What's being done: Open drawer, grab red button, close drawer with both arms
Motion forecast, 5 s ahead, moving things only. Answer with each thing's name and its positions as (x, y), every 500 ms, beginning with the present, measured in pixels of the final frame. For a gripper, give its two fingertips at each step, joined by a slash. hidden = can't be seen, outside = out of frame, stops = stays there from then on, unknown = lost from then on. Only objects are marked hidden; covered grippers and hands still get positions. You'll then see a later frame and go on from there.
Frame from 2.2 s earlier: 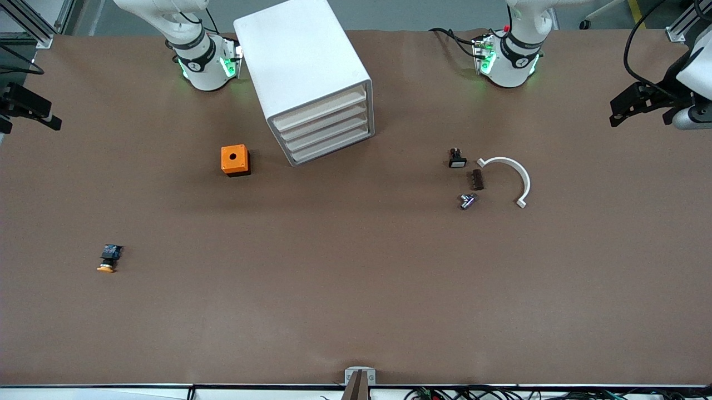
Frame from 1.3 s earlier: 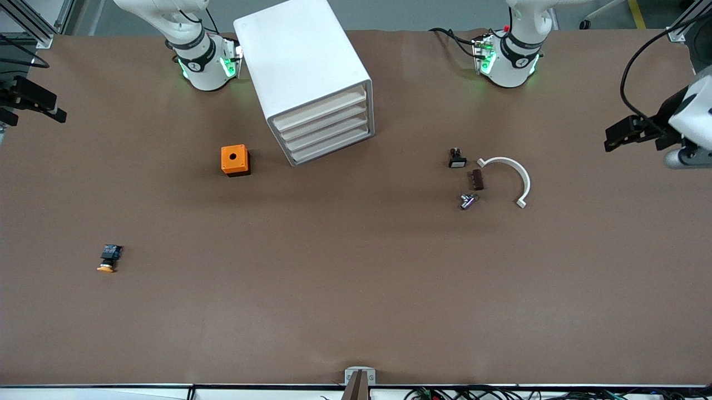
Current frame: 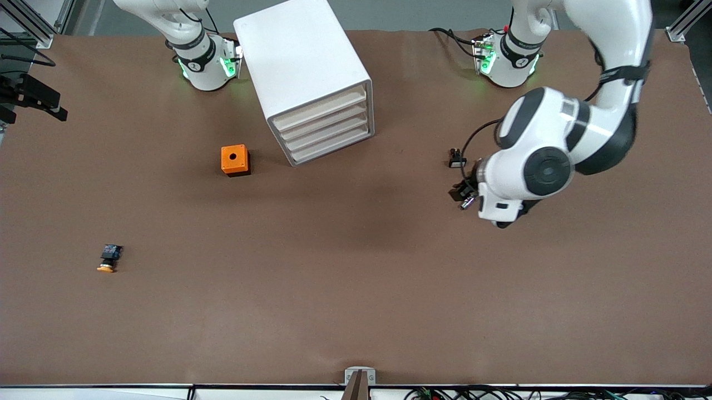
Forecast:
white drawer: (309, 86) (309, 86) (309, 86) (309, 86) (309, 86) (309, 86) (309, 86) (309, 86) (312, 93) (323, 116) (333, 138)
red push button with black body: hidden hidden hidden hidden hidden hidden hidden hidden hidden (337, 131) (348, 153)
robot's left gripper: (457, 188)/(485, 165) (422, 178)/(434, 147) (395, 161)/(398, 131) (376, 145)/(373, 123) (357, 133)/(355, 123) (349, 128)/(347, 120) (345, 128)/(341, 116) (341, 123)/(337, 112) (338, 119)/(337, 116) (350, 146)/(349, 142) (364, 167)/(362, 163)

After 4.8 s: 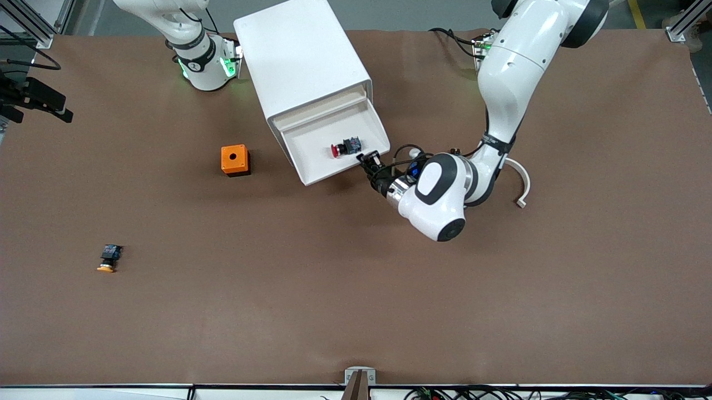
robot's left gripper: (359, 160)/(358, 157) (370, 179)/(366, 165) (407, 217)/(400, 190) (475, 248)/(468, 216) (526, 251)/(521, 214) (529, 242)/(537, 207) (502, 222)/(516, 190) (464, 208)/(482, 181) (439, 195)/(461, 172) (421, 204)/(444, 182) (414, 206)/(439, 186)
robot's right gripper: (27, 119)/(72, 119) (24, 119)/(69, 119) (27, 128)/(72, 126) (55, 169)/(96, 168) (45, 178)/(86, 181) (129, 169)/(162, 186) (228, 141)/(253, 169) (296, 137)/(313, 167) (319, 145)/(333, 174) (336, 148)/(350, 176) (343, 143)/(358, 169)

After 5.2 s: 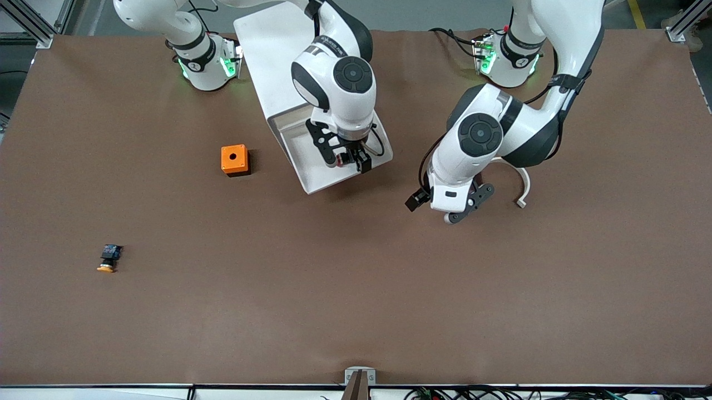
white drawer: (334, 140) (334, 140) (334, 140) (334, 140) (334, 140) (334, 140) (334, 140) (333, 138) (326, 125) (318, 107) (312, 94)
red push button with black body: (349, 156) (349, 156) (353, 155) (333, 165) (261, 199) (190, 234) (137, 259) (127, 262) (130, 260) (133, 259) (137, 260)
robot's left gripper: (414, 205)/(439, 185) (413, 204)/(438, 183) (413, 202)/(437, 181) (413, 201)/(437, 180) (412, 201)/(436, 180) (400, 205)/(424, 187) (379, 191)/(407, 180) (367, 179)/(396, 171) (355, 163)/(384, 156) (345, 145)/(373, 138) (339, 133)/(367, 127)
robot's right gripper: (345, 142)/(360, 168) (347, 141)/(362, 167) (350, 147)/(360, 163) (352, 151)/(360, 162) (263, 184)/(276, 192) (154, 228)/(169, 230) (135, 248)/(148, 248) (126, 254)/(139, 254) (129, 252)/(141, 252) (130, 251)/(143, 251) (126, 251)/(148, 251)

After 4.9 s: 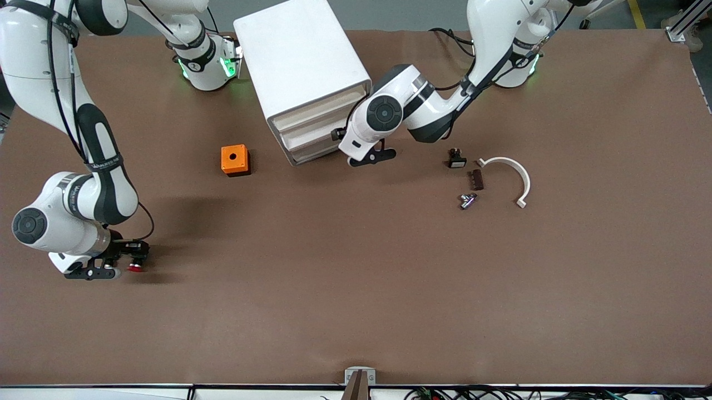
robot's left gripper: (340, 136)/(369, 130) (337, 134)/(366, 128) (363, 175)/(390, 164) (435, 205)/(465, 189) (494, 212)/(530, 197) (560, 209)/(598, 190) (595, 181)/(641, 163) (625, 139)/(677, 131) (614, 123)/(663, 117) (605, 115)/(651, 111) (607, 115)/(657, 110)
robot's right gripper: (129, 251)/(146, 251) (119, 252)/(148, 252) (102, 235)/(134, 234) (83, 203)/(121, 198) (58, 176)/(99, 170) (59, 178)/(101, 172) (38, 175)/(83, 171) (14, 160)/(62, 156) (7, 151)/(53, 149) (14, 138)/(59, 142) (8, 139)/(55, 140)

